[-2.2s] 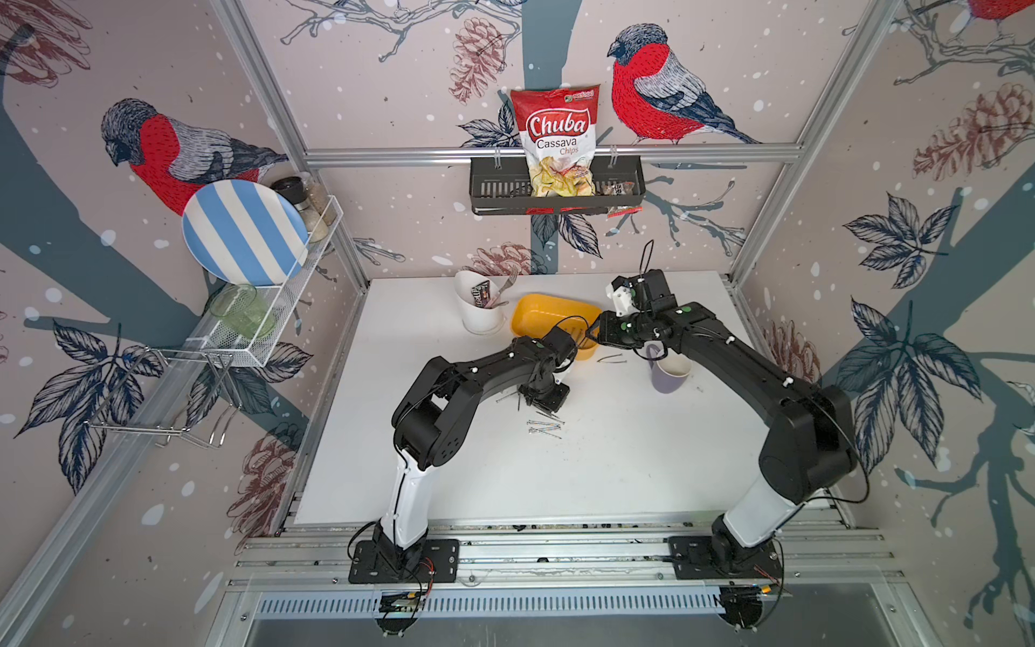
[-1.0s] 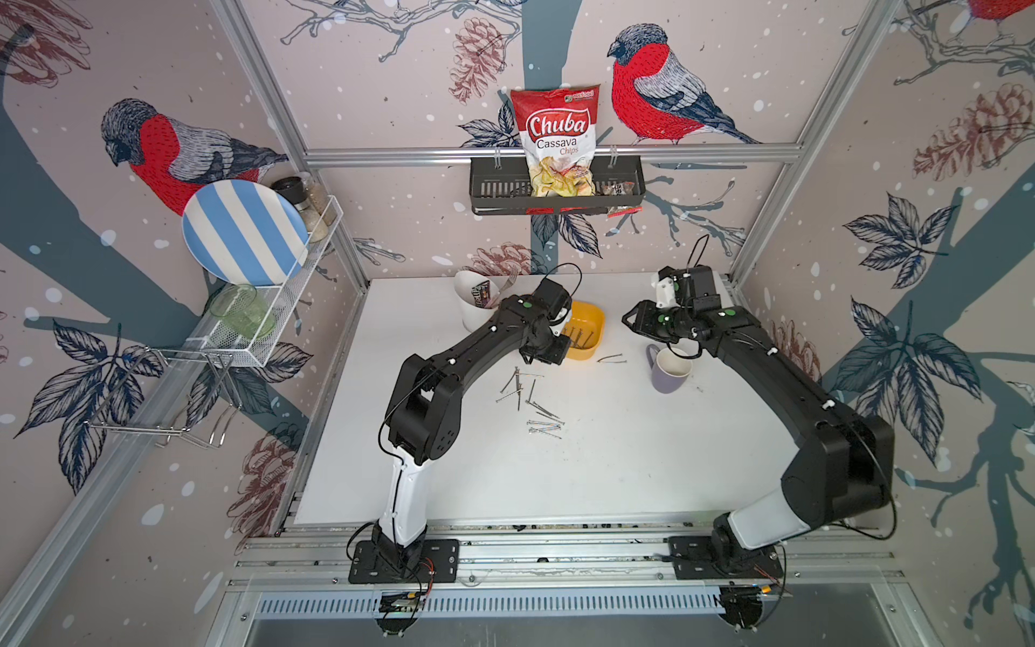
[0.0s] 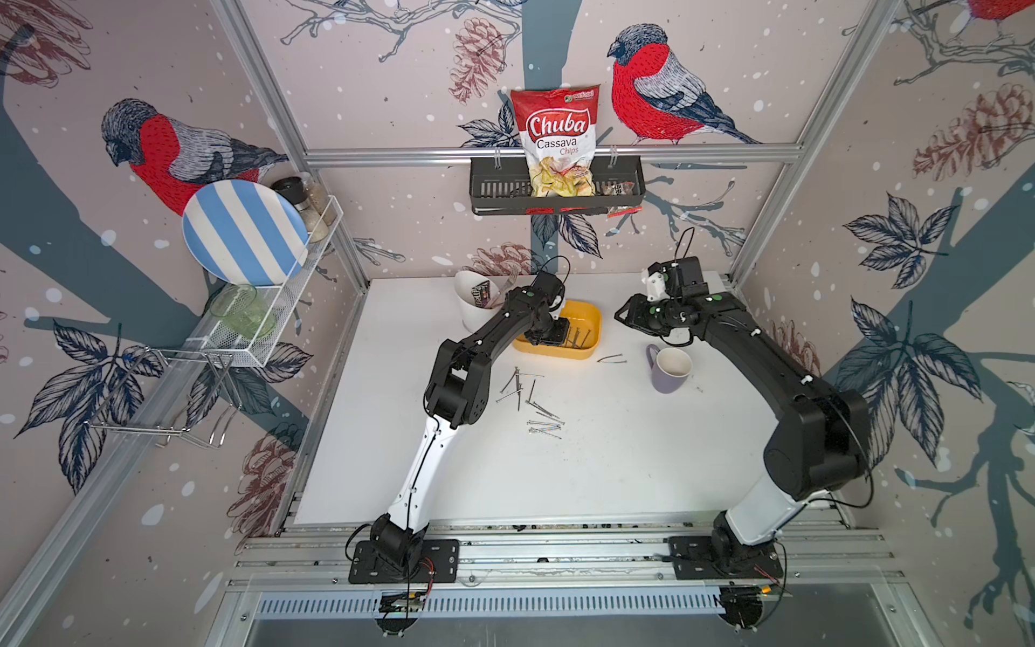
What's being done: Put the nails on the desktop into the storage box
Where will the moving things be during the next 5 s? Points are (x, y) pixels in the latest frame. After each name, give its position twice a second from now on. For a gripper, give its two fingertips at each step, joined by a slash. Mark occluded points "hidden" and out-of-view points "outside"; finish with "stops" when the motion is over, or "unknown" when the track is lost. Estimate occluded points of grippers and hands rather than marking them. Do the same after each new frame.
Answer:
thin steel nail: (610, 356) (610, 356) (610, 356) (610, 356) (610, 356) (610, 361) (604, 392) stops
slightly bent steel nail: (615, 362) (615, 362) (615, 362) (615, 362) (615, 362) (616, 364) hidden hidden hidden (602, 398) (602, 398)
robot's left gripper: (560, 342)/(560, 342) (556, 338)/(564, 339) (549, 315)/(567, 316) (528, 343)/(550, 344) (523, 358)/(546, 359) (521, 362)/(545, 363) (524, 365)/(548, 365) (523, 383)/(547, 385) (530, 387)/(554, 389) stops
robot's right gripper: (616, 316)/(628, 321) (615, 317)/(627, 321) (613, 326)/(625, 330) (617, 340)/(630, 342) (608, 340)/(620, 341) (609, 359)/(621, 359) (606, 388)/(618, 389) (601, 399)/(614, 396) (612, 411)/(630, 403) (616, 403)/(633, 398) (607, 410)/(623, 405)

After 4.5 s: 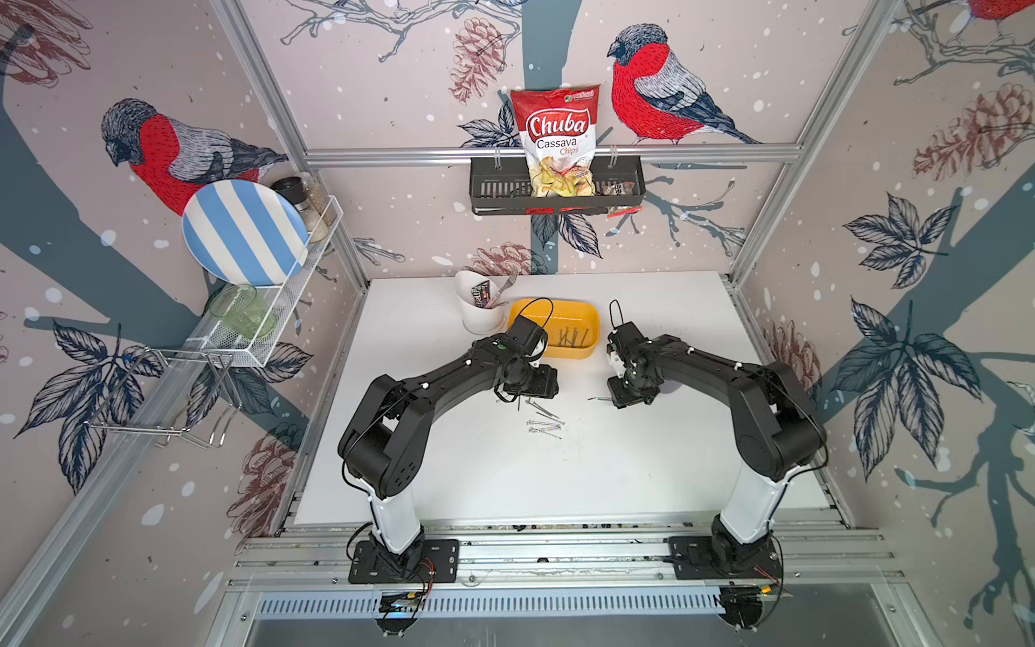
thin steel nail: (600, 398) (600, 398) hidden hidden hidden hidden (587, 335) (581, 336) (575, 338) stops
robot's left gripper: (533, 389)/(557, 391) (533, 389)/(557, 392) (527, 397)/(552, 400) (521, 395)/(546, 399) (516, 396)/(542, 399) (506, 374)/(532, 373) (501, 367)/(527, 364) (500, 368)/(526, 364) (497, 371)/(523, 368) (500, 364)/(526, 361) (505, 377)/(530, 374)
robot's right gripper: (615, 403)/(632, 398) (606, 411)/(622, 405) (582, 425)/(596, 417) (585, 420)/(593, 416) (586, 416)/(587, 416) (583, 377)/(585, 376) (589, 329)/(589, 330) (578, 330)/(579, 330) (570, 337)/(574, 339) (567, 319)/(574, 321) (598, 354)/(610, 351)

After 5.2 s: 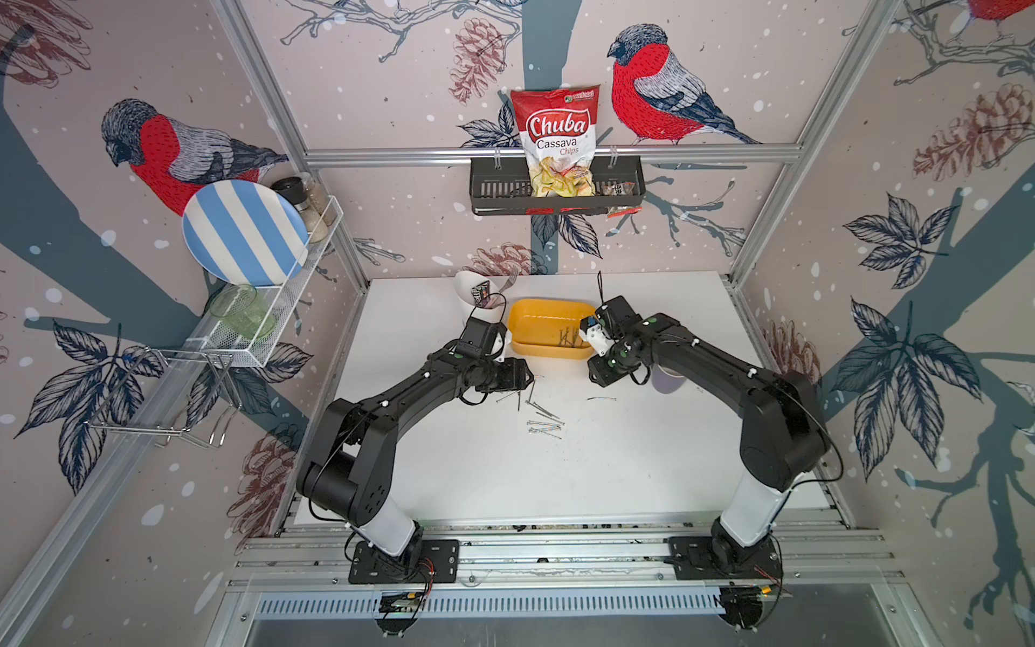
slightly bent steel nail: (602, 398) (602, 398) (602, 398) (602, 398) (603, 400) (599, 402) (589, 384) (585, 344) (585, 331) stops
robot's left gripper: (508, 381)/(532, 378) (511, 385)/(535, 384) (510, 391)/(535, 390) (512, 387)/(537, 385) (513, 385)/(538, 384) (514, 385)/(539, 384) (511, 384)/(537, 383) (506, 385)/(531, 384) (499, 383)/(526, 381) (490, 383)/(517, 381) (486, 382)/(514, 380)
robot's right gripper: (592, 378)/(605, 371) (594, 395)/(606, 384) (598, 399)/(611, 387) (598, 400)/(613, 390) (597, 404)/(603, 401) (598, 403)/(599, 402) (584, 384)/(585, 384) (586, 332)/(587, 332) (585, 325)/(586, 325) (576, 335)/(577, 335) (572, 335)/(576, 336)

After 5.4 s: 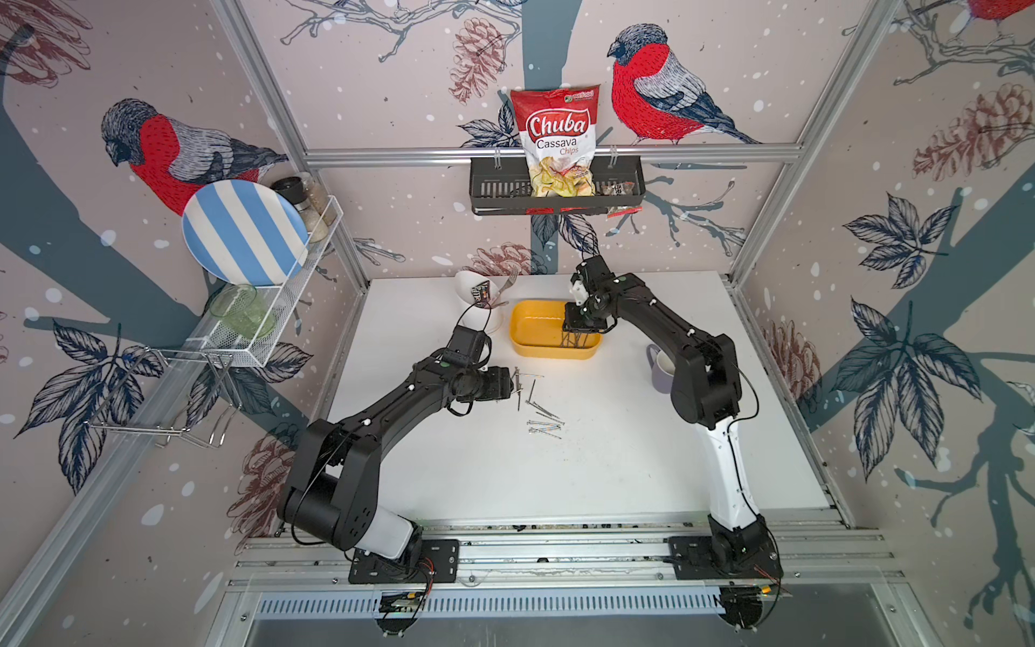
thin steel nail: (530, 375) (530, 375) (530, 375) (530, 375) (530, 375) hidden hidden hidden (576, 319) (576, 329) (572, 337)
robot's left gripper: (485, 389)/(512, 386) (483, 397)/(509, 390) (475, 398)/(502, 390) stops
robot's right gripper: (563, 329)/(573, 329) (534, 363)/(544, 356) (528, 374)/(538, 363) (526, 375)/(535, 364) (523, 373)/(529, 366) (523, 372)/(525, 370) (528, 367)/(529, 366) (537, 328)/(537, 328) (572, 304)/(573, 305) (575, 323)/(576, 323) (572, 336)/(572, 336)

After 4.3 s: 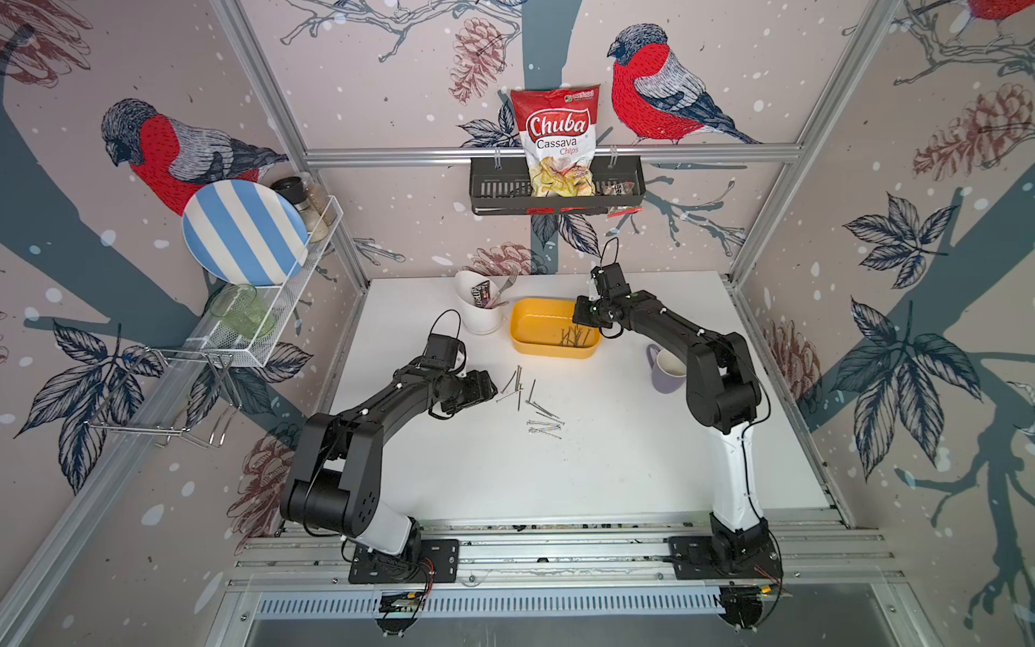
robot's left gripper: (471, 400)/(496, 391) (470, 402)/(495, 393) (469, 403)/(494, 393) (480, 384)/(506, 382) (484, 383)/(506, 385) (488, 384)/(508, 387) (496, 382)/(509, 386) (505, 385)/(506, 386) (507, 390)/(507, 390) (513, 360)/(513, 360) (537, 325)/(538, 325)
robot's right gripper: (575, 315)/(576, 315) (573, 332)/(574, 332) (568, 333)/(575, 335) (572, 309)/(582, 310) (594, 307)/(604, 307) (602, 286)/(636, 283) (623, 263)/(654, 267) (623, 265)/(654, 270) (613, 272)/(641, 280) (604, 281)/(631, 291) (610, 288)/(639, 298)

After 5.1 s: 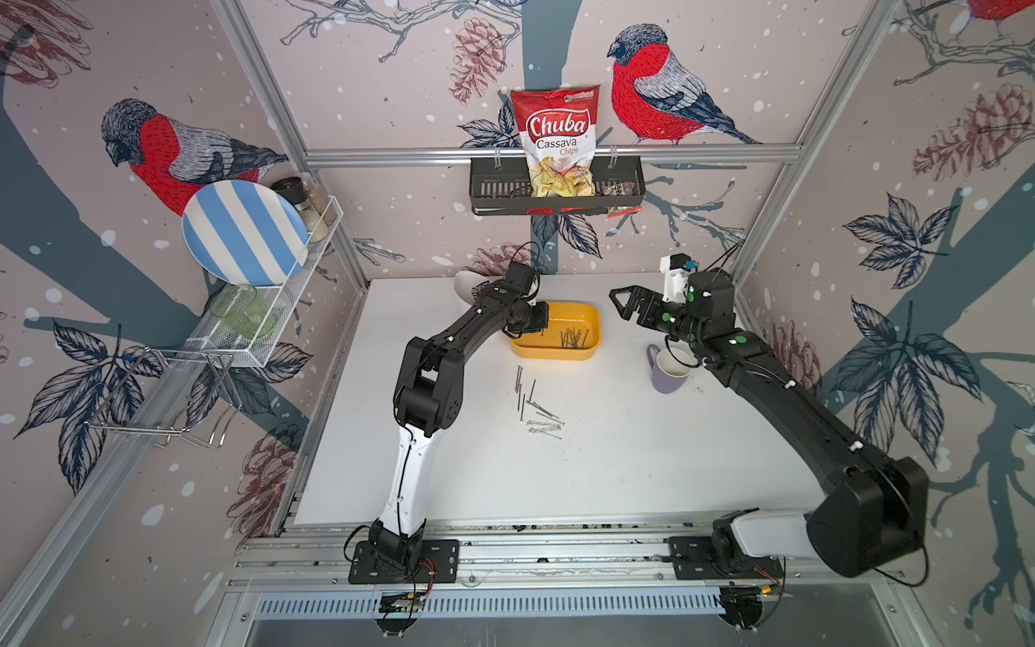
robot's left gripper: (544, 324)/(544, 324) (552, 333)/(552, 333) (560, 339)/(560, 339) (555, 329)/(564, 327) (525, 371)/(535, 370) (530, 416)/(538, 417) (524, 416)/(531, 417) stops
robot's right gripper: (612, 293)/(641, 302) (613, 299)/(642, 308) (614, 302)/(644, 311) (604, 308)/(633, 317) (575, 320)/(605, 325) (571, 332)/(601, 336) (573, 340)/(603, 344) (573, 344)/(603, 347) stops

